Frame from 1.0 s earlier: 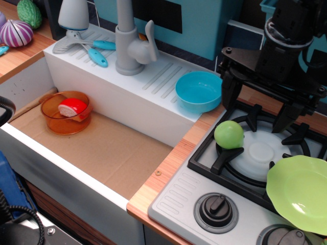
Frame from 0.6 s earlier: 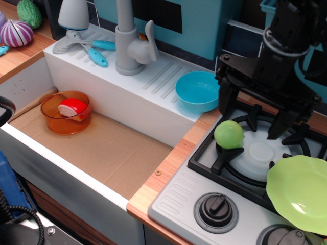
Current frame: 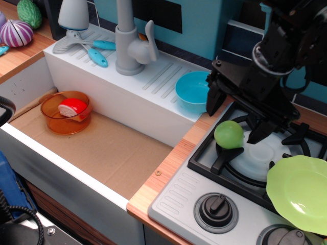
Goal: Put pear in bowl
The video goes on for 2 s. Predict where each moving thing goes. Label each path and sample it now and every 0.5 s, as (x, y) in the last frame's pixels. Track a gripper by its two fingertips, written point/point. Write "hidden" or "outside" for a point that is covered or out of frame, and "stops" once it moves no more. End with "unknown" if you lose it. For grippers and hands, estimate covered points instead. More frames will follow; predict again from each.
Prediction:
green toy pear: (229, 135) (229, 134) (227, 132) (209, 88) (184, 60)
black robot gripper: (211, 115)/(249, 142) (203, 128)/(239, 150) (208, 131)/(238, 148) (192, 84)/(218, 104) (168, 56)/(189, 75)

